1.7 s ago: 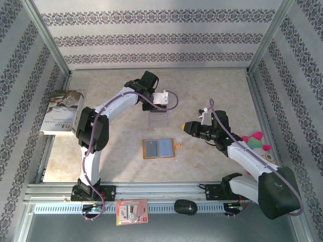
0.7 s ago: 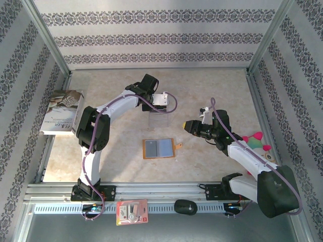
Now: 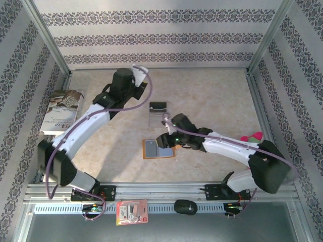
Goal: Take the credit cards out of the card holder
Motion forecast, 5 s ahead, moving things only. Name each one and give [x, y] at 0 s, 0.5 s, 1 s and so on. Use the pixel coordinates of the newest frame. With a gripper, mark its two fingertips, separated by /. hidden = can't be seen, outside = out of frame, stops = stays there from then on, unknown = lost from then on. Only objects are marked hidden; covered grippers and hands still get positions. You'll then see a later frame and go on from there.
robot's left gripper: [137, 75]/[144, 80] [115, 124]/[121, 123] [117, 132]/[122, 130] [130, 141]/[135, 140] [146, 144]/[150, 144] [148, 146]/[151, 146] [151, 146]/[153, 146] stops
robot's right gripper: [156, 140]/[162, 137] [145, 154]/[151, 148] [147, 151]/[149, 149] [153, 144]/[153, 144] [152, 143]/[152, 143] [153, 145]/[153, 145] [166, 142]/[170, 141] [158, 138]/[160, 137] [158, 144]/[160, 143] stops

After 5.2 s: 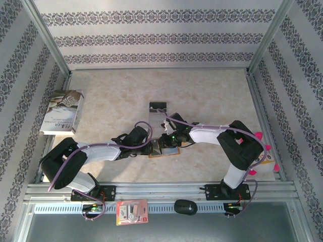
robot's left gripper: [151, 147]/[153, 147] [151, 147]/[153, 147] [151, 147]/[153, 148] [151, 147]/[153, 148] [151, 147]/[153, 148] [151, 147]/[153, 147] [148, 147]/[152, 147] [147, 148]/[151, 148] [148, 148]/[150, 148] [148, 148]/[150, 148] [144, 146]/[147, 147]
robot's right gripper: [158, 145]/[160, 145] [160, 145]/[160, 145] [165, 145]/[165, 145] [160, 145]/[161, 145] [158, 146]/[160, 146] [157, 145]/[159, 145] [158, 145]/[158, 145] [166, 143]/[166, 143] [163, 145]/[167, 145] stops

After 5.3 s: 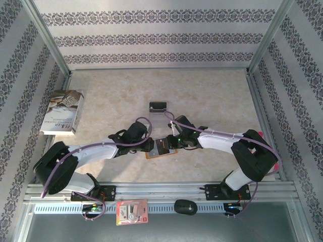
black credit card: [162, 146] [162, 146] [163, 146] [163, 146] [165, 142] [164, 127] [162, 115] [158, 105] stops
robot's left gripper: [153, 143]/[154, 143] [161, 143]/[161, 143] [160, 145]/[160, 145] [160, 145]/[160, 145] [158, 143]/[160, 144] [147, 136]/[150, 136] [137, 132]/[140, 132] [134, 134]/[138, 134] stops
robot's right gripper: [164, 144]/[168, 143] [167, 144]/[171, 144] [164, 144]/[168, 144] [163, 144]/[166, 144] [164, 140]/[165, 140] [167, 129]/[167, 129] [159, 105]/[159, 105] [159, 99]/[159, 99] [158, 102]/[158, 102] [158, 103]/[158, 103] [154, 100]/[155, 95]

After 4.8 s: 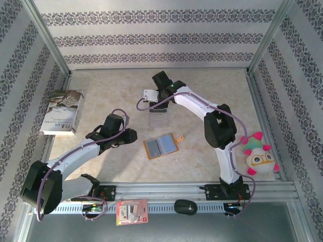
robot's left gripper: [134, 134]/[137, 134] [131, 132]/[135, 131] [120, 130]/[128, 129] [118, 134]/[126, 133] [123, 137]/[129, 136] [137, 143]/[141, 143] [143, 142]/[145, 142] stops
robot's right gripper: [156, 102]/[156, 98] [150, 92]/[154, 85] [151, 143]/[156, 138] [148, 153]/[153, 148] [147, 149]/[147, 149] [147, 141]/[147, 141] [148, 142]/[148, 142] [148, 142]/[148, 142] [161, 140]/[166, 140] [147, 135]/[150, 134] [161, 149]/[164, 148]

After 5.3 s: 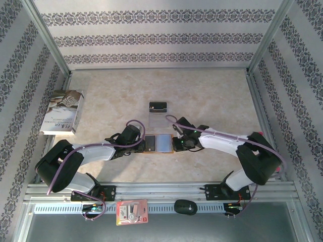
black credit card: [150, 143] [150, 143] [150, 143] [150, 143] [150, 143] [151, 143] [153, 143] [154, 143] [153, 143] [156, 143] [162, 141]
robot's right gripper: [174, 146]/[176, 145] [151, 134]/[153, 134] [153, 145]/[154, 145] [154, 145]/[155, 145] [153, 145]/[155, 145] [154, 145]/[154, 145] [158, 144]/[158, 144] [158, 142]/[161, 143] [155, 143]/[158, 143] [161, 142]/[161, 142] [165, 140]/[165, 140]

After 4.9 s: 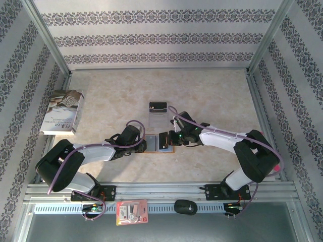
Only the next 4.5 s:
black credit card: [164, 141] [158, 141] [159, 135] [159, 118] [155, 114] [153, 115] [154, 109] [151, 103] [156, 104] [158, 105]
robot's left gripper: [144, 144]/[147, 144] [144, 144]/[147, 144] [145, 145]/[147, 145] [145, 126]/[149, 126] [147, 118]/[149, 119] [149, 117]/[149, 118] [155, 102]/[155, 102] [156, 98]/[156, 98] [158, 102]/[158, 102] [158, 102]/[158, 102]
robot's right gripper: [166, 140]/[167, 140] [159, 140]/[160, 140] [162, 140]/[162, 140] [160, 119]/[160, 119] [156, 116]/[156, 116] [153, 118]/[153, 118] [171, 117]/[172, 117] [182, 121]/[184, 121] stops

